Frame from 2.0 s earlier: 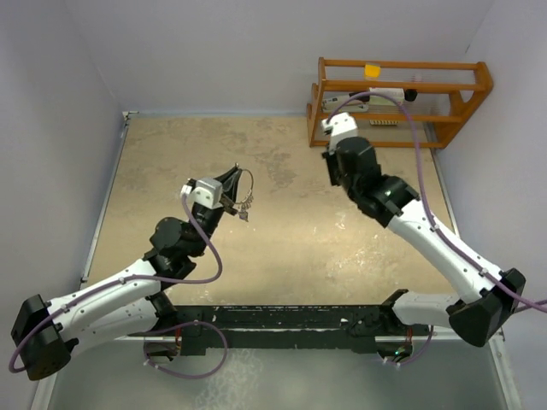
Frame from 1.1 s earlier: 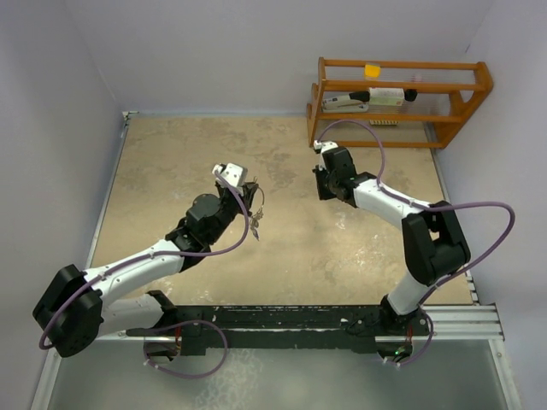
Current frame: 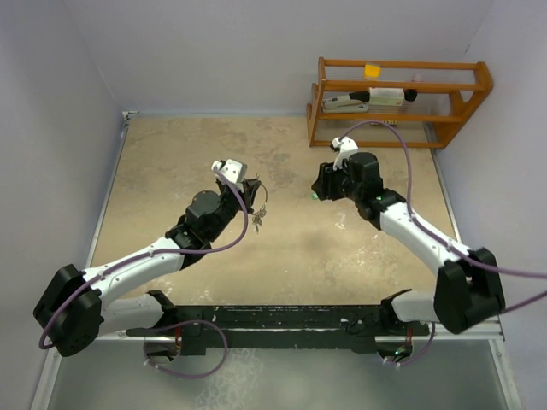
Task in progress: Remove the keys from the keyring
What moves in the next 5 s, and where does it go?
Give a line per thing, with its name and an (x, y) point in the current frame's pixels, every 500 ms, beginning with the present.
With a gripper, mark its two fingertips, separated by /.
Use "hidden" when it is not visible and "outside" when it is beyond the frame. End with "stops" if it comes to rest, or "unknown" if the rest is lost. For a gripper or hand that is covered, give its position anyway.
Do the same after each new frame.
large metal keyring with clips: (260, 197) (265, 193) (267, 188) (267, 188) (268, 187) (269, 185) (272, 180) (274, 177) (276, 176) (277, 177) (280, 179)
key with blue tag: (256, 225) (263, 221) (266, 216) (267, 214) (268, 211) (280, 204) (297, 197) (307, 188) (311, 186) (315, 185) (317, 182)
robot's left gripper: (257, 180)/(259, 180) (263, 174)/(264, 175) (263, 167)/(264, 168) (264, 167)/(265, 167) (264, 166)/(266, 167) (261, 165)/(262, 165) (258, 163)/(260, 163) (257, 165)/(259, 165) (259, 166)/(261, 166) (260, 169)/(261, 170) (263, 171)/(264, 172)
robot's right gripper: (312, 187)/(325, 183) (279, 218)/(287, 210) (268, 226)/(275, 218) (264, 220)/(271, 212) (264, 212)/(265, 211) (279, 199)/(279, 199) (296, 197)/(296, 197) (308, 190)/(308, 190) (311, 188)/(311, 188) (313, 185)/(313, 185) (317, 184)/(317, 184)

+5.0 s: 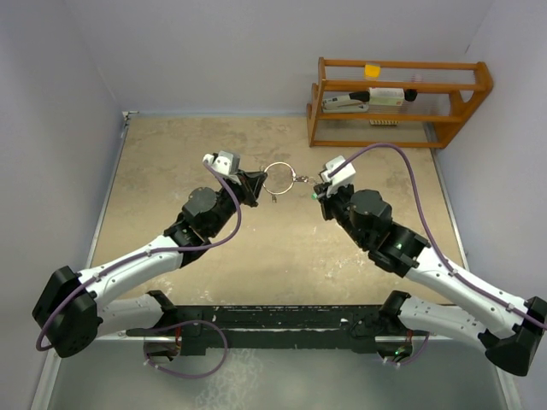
large metal keyring with clips: (279, 179) (290, 181) (305, 178) (312, 202) (299, 200) (312, 207) (306, 206) (299, 201) (289, 197) (300, 205) (300, 205)
robot's left gripper: (263, 171)/(264, 172) (261, 171)/(269, 174) (257, 169)/(266, 172) (269, 170)/(278, 176) (280, 174)/(291, 187) (288, 177)/(298, 191) (289, 179)/(299, 193) (289, 179)/(299, 191) (293, 182)/(302, 194) stops
robot's right gripper: (317, 184)/(317, 184) (323, 177)/(323, 177) (320, 167)/(320, 167) (312, 186)/(312, 186) (311, 187)/(311, 187) (311, 187)/(311, 187) (309, 185)/(309, 185) (306, 185)/(306, 185) stops

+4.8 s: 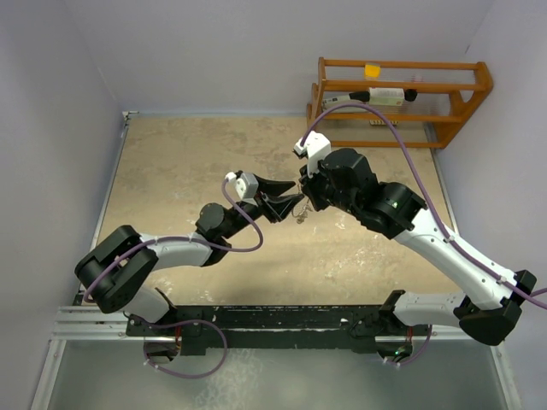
large metal keyring with clips: (302, 206) (297, 204) (289, 199) (288, 199) (287, 202) (286, 205) (284, 212) (282, 218) (279, 224) (273, 229) (271, 232)
robot's left gripper: (296, 183)/(303, 194) (298, 183)/(304, 192) (299, 183)/(304, 188) (302, 186)/(303, 187) (300, 187)/(301, 189) (306, 196)/(307, 198) (304, 207)/(305, 209) (302, 213)/(303, 216) (297, 216)/(298, 218) (291, 222)/(292, 224) (287, 223)/(288, 225)
robot's right gripper: (304, 187)/(304, 187) (304, 187)/(304, 187) (303, 187)/(303, 187) (302, 186)/(302, 186) (304, 187)/(304, 187) (312, 192)/(312, 192) (311, 198)/(311, 198) (305, 202)/(305, 202) (298, 206)/(298, 206) (291, 212)/(291, 212) (285, 214)/(285, 214)

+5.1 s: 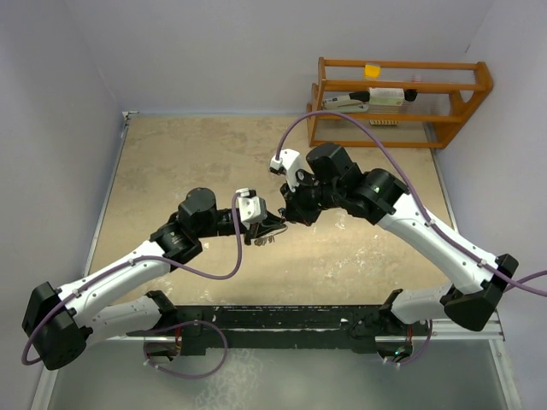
large metal keyring with clips: (270, 232) (266, 239) (268, 243) (275, 249) (278, 230) hidden hidden (240, 193) stops
robot's left gripper: (287, 224)/(287, 227) (282, 231)/(282, 233) (279, 235)/(279, 237) (283, 236)/(282, 239) (287, 218)/(287, 220) (259, 177)/(260, 178) (248, 173)/(250, 174) (238, 176)/(240, 176) (236, 175)/(238, 175) (236, 175)/(238, 175) (232, 176)/(234, 176)
robot's right gripper: (284, 216)/(284, 216) (281, 221)/(281, 221) (276, 224)/(276, 224) (278, 222)/(278, 222) (307, 186)/(307, 186) (319, 171)/(319, 171) (295, 174)/(296, 174) (284, 177)/(284, 177) (283, 171)/(283, 171) (282, 172)/(282, 172) (281, 177)/(281, 177)

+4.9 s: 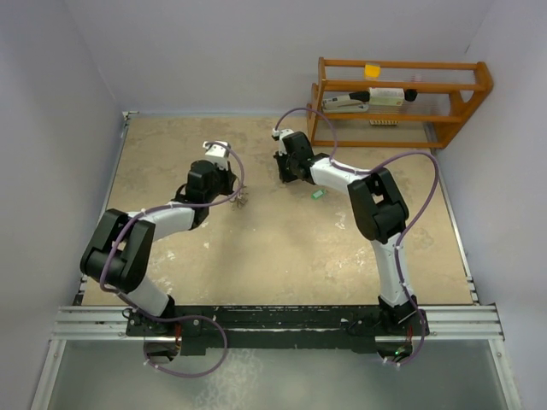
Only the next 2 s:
robot's left gripper: (233, 176)/(235, 176) (224, 185)/(234, 186) (218, 166)/(228, 167) (212, 164)/(220, 165) (205, 165)/(213, 165)
robot's right gripper: (282, 177)/(282, 177) (279, 179)/(287, 176) (287, 161)/(297, 157) (325, 166)/(338, 163) (347, 168)/(364, 167)

